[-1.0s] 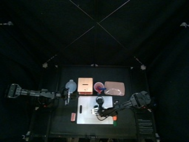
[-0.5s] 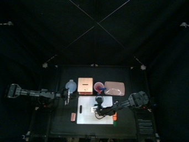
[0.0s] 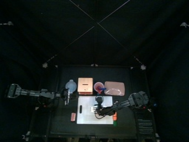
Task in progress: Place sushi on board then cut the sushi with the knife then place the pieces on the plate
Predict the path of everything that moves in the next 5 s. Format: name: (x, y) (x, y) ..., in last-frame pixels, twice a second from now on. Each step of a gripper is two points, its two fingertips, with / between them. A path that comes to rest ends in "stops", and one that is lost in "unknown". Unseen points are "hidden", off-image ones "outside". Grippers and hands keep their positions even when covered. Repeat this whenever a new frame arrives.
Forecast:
right gripper: (94, 109)/(100, 108) (96, 108)/(102, 107) (103, 106)/(108, 103) (107, 95)/(111, 91) (108, 88)/(111, 84) (102, 88)/(105, 84) (98, 89)/(101, 85) (97, 91)/(99, 86) (96, 92)/(97, 86) stops

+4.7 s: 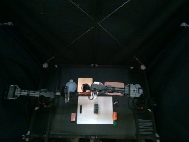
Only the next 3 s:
right gripper: (95, 92)/(97, 86) (96, 91)/(97, 86) (97, 91)/(98, 86) (97, 91)/(98, 87) (98, 91)/(99, 87) stops

